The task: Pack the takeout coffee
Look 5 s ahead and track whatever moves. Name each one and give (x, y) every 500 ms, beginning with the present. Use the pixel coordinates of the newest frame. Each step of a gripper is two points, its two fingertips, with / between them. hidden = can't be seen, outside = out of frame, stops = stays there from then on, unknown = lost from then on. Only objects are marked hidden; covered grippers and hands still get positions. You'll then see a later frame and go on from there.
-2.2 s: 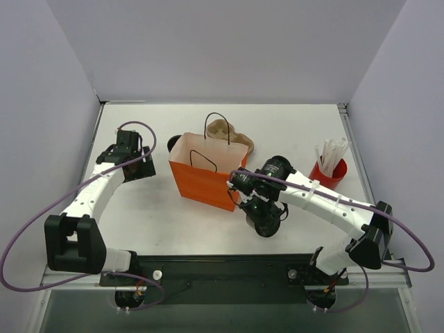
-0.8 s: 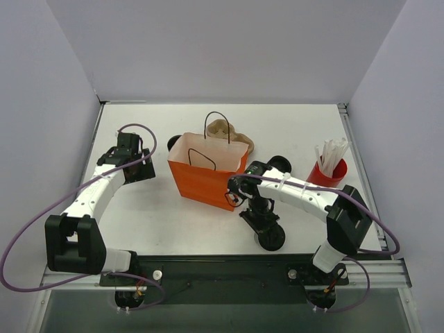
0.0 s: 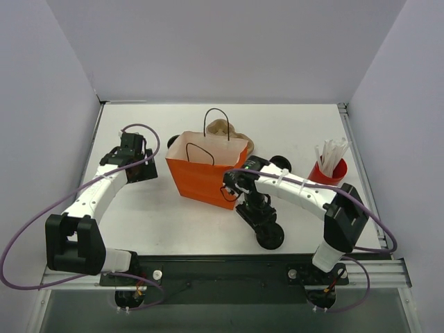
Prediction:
coffee cup with black lid: (269, 236) (268, 227) (268, 227) (268, 227) (268, 226) (269, 227) (271, 227) (271, 227) (272, 227) (272, 226) (269, 209)
robot's left gripper: (129, 182)/(152, 177) (131, 182)/(154, 177) (132, 168)/(156, 162) (142, 169)/(165, 161) (143, 168)/(165, 159) (141, 172)/(164, 166) (141, 175)/(164, 171) (140, 179)/(164, 175) (140, 179)/(163, 175) (139, 173)/(162, 168) (142, 147)/(164, 144)
robot's right gripper: (263, 238)/(268, 235) (262, 229)/(267, 226) (256, 225)/(274, 216) (264, 224)/(286, 218) (263, 225)/(284, 219) (259, 219)/(280, 212) (257, 217)/(278, 210) (259, 222)/(280, 216) (263, 227)/(282, 221) (265, 225)/(282, 220) (262, 210)/(278, 203)

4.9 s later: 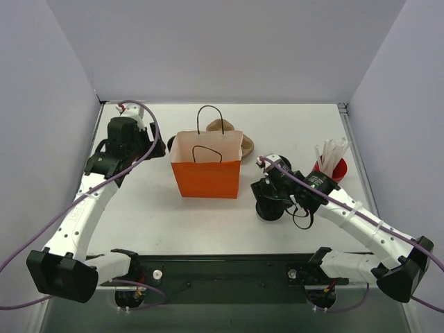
orange paper bag: (207, 164) (207, 164) (207, 164) (205, 162) (209, 173) (210, 179) (208, 182) (209, 187) (211, 191) (211, 195) (211, 196)
coffee cup with black lid: (269, 209) (269, 210) (269, 198) (268, 159) (245, 159) (231, 175) hidden hidden hidden hidden hidden
robot's left gripper: (143, 149)/(165, 146) (150, 140)/(170, 137) (165, 142)/(180, 140) (171, 147)/(171, 147) (179, 161)/(179, 161) (183, 171)/(183, 171) (170, 172)/(181, 175) (176, 179)/(176, 179) (181, 185)/(181, 185) (180, 192)/(180, 192) (182, 194)/(182, 194)
robot's right gripper: (262, 210)/(279, 203) (262, 210)/(279, 203) (263, 198)/(280, 190) (270, 163)/(289, 153) (248, 164)/(262, 146) (230, 192)/(238, 171) (224, 198)/(231, 177) (215, 194)/(221, 173) (224, 205)/(226, 185) (224, 208)/(225, 189) (224, 209)/(224, 191)

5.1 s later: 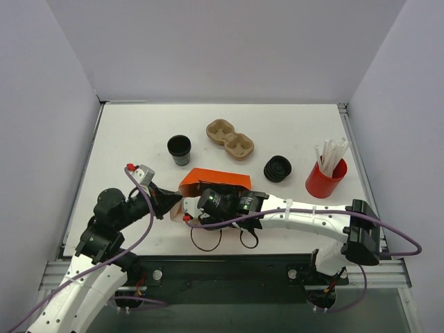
robot's right gripper: (224, 209)/(225, 191) (227, 204)/(228, 186) (232, 203)/(233, 185) (231, 201)/(232, 183) (230, 199)/(231, 182) (227, 196)/(228, 179) (226, 194)/(228, 177) (224, 193)/(227, 176) (225, 193)/(230, 173) (225, 195)/(231, 173) (226, 198)/(232, 173)

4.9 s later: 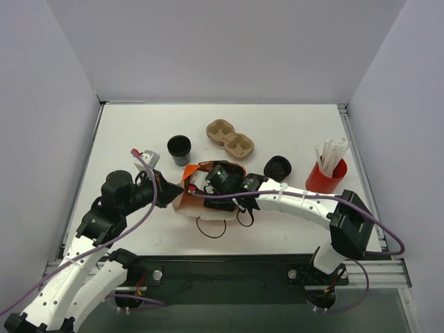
orange paper bag: (210, 191) (210, 187) (210, 184) (211, 180) (212, 179) (212, 180) (214, 177) stops
robot's left gripper: (183, 188)/(183, 188) (183, 186)/(183, 186) (184, 182)/(184, 182) (184, 179)/(184, 179) (184, 177)/(184, 177) (184, 175)/(185, 175) (181, 167)/(188, 166) (167, 159)/(185, 158) (153, 162)/(177, 166) (147, 168)/(172, 173) (146, 169)/(172, 174)
robot's right gripper: (226, 197)/(232, 174) (225, 197)/(231, 172) (225, 193)/(231, 171) (223, 192)/(229, 169) (223, 192)/(229, 171) (219, 185)/(227, 165) (221, 160)/(233, 144) (241, 129)/(261, 120) (302, 133)/(320, 133) (308, 151)/(318, 150) (314, 153)/(315, 153)

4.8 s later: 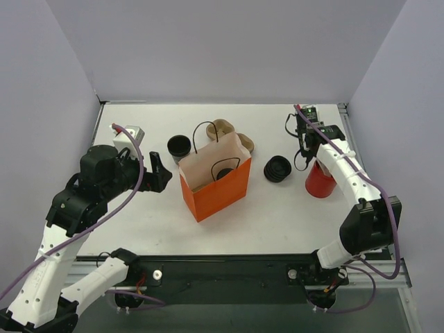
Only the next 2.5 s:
white wrapped straw: (321, 164) (319, 163) (304, 135) (237, 140) (225, 172) (222, 179)
robot's left gripper: (146, 169)/(171, 174) (147, 169)/(172, 173) (147, 168)/(172, 172) (146, 164)/(171, 168) (145, 161)/(170, 164) (141, 153)/(166, 159)
robot's right gripper: (312, 153)/(315, 153) (319, 151)/(319, 150) (312, 118)/(313, 117) (240, 120)/(241, 119) (220, 143)/(242, 135) (257, 156)/(284, 156)

